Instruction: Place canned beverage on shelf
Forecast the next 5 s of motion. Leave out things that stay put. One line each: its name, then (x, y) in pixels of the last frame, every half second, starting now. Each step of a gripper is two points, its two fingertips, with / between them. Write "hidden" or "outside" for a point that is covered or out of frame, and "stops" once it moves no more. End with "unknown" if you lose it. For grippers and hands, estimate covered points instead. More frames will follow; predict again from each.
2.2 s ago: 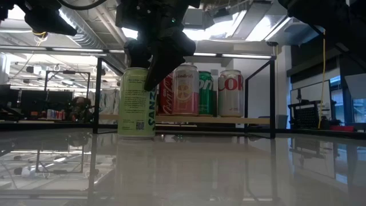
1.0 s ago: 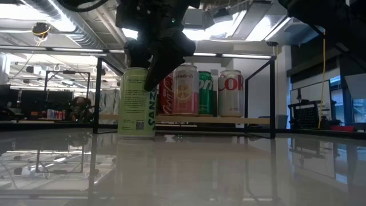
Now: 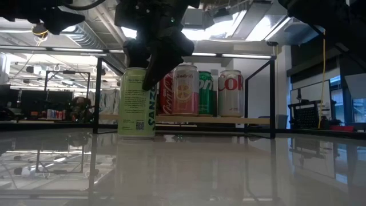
left gripper: (85, 18)/(73, 2) (92, 30)/(82, 14) (95, 37)/(84, 21) (98, 40)/(91, 29) (101, 45)/(93, 34) (102, 54)/(93, 43) (102, 54)/(92, 42) stops
right gripper: (145, 90)/(129, 87) (141, 89)/(128, 86) (139, 88)/(128, 86) (139, 88)/(128, 86) (139, 88)/(128, 86) (139, 88)/(128, 86) (139, 88)/(128, 86) (140, 89)/(128, 86) (139, 88)/(128, 86) (134, 86)/(131, 86) (129, 86)/(138, 88)

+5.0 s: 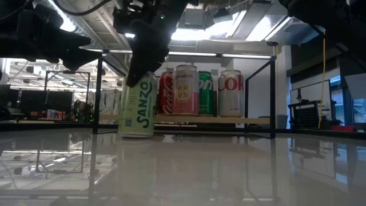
right gripper: (129, 86)/(138, 88) (126, 86)/(142, 88) (124, 85)/(141, 88) (124, 85)/(141, 88) (121, 83)/(144, 87) (121, 82)/(145, 86) (131, 71)/(142, 73) (141, 60)/(139, 60) (146, 54)/(131, 53) (143, 49)/(125, 50) (145, 69)/(123, 68)

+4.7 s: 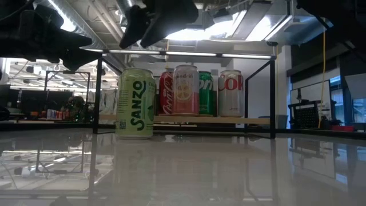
light green Sanzo can: (136, 104) (136, 104) (138, 104) (139, 103) (140, 103) (138, 103) (129, 102) (127, 101) (126, 100) stops
right gripper: (142, 48)/(122, 49) (147, 77)/(125, 74) (150, 91)/(130, 85) (150, 92)/(131, 86) (147, 91)/(134, 87) (136, 89)/(140, 88) (124, 87)/(140, 88) (122, 85)/(140, 87) (120, 84)/(140, 85) stops

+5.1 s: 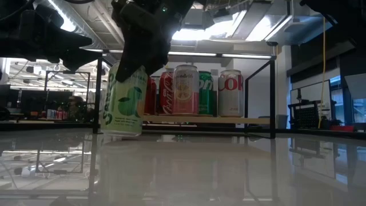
right gripper: (119, 82)/(138, 84) (120, 83)/(140, 84) (120, 84)/(140, 85) (120, 84)/(140, 85) (120, 84)/(140, 85) (120, 82)/(139, 83) (119, 80)/(138, 81) (120, 80)/(133, 80) (124, 82)/(124, 80) (127, 85)/(117, 80) (128, 87)/(117, 82)

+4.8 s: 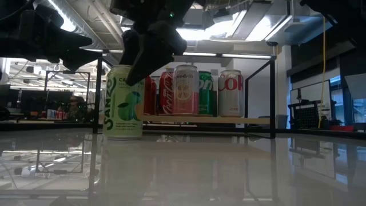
light green Sanzo can: (124, 102) (124, 102) (124, 102) (124, 102) (125, 102) (125, 102) (129, 91) (137, 71) (145, 74) (153, 81) (153, 84)
right gripper: (128, 85)/(117, 81) (128, 90)/(118, 84) (125, 106)/(117, 96) (126, 100)/(119, 92) (127, 94)/(120, 89) (125, 94)/(122, 89) (129, 81)/(127, 79) (137, 61)/(135, 61) (144, 64)/(143, 63) (152, 73)/(152, 71) (151, 76)/(152, 74)

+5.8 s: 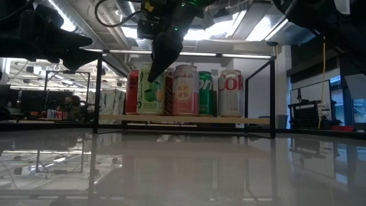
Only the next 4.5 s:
right gripper: (150, 82)/(151, 80) (150, 82)/(151, 80) (149, 82)/(151, 80) (149, 82)/(150, 80) (149, 82)/(150, 80) (148, 82)/(150, 80) (148, 82)/(150, 80) (149, 79)/(151, 78) (150, 77)/(152, 76) (154, 62)/(156, 62)

